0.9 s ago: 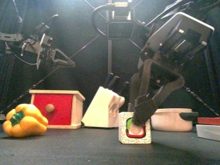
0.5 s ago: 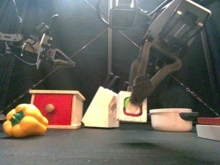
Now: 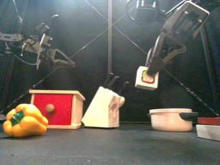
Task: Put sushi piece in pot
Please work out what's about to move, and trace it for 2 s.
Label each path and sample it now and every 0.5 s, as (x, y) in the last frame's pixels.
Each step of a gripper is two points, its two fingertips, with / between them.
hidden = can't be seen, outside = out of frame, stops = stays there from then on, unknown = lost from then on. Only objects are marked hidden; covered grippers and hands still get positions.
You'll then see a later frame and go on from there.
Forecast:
toy sushi piece: (147, 79) (156, 77) hidden hidden hidden
robot's right gripper: (149, 69)/(144, 76) (158, 70)/(156, 76) (167, 88)/(168, 93) (166, 86)/(167, 93) (165, 85)/(167, 94)

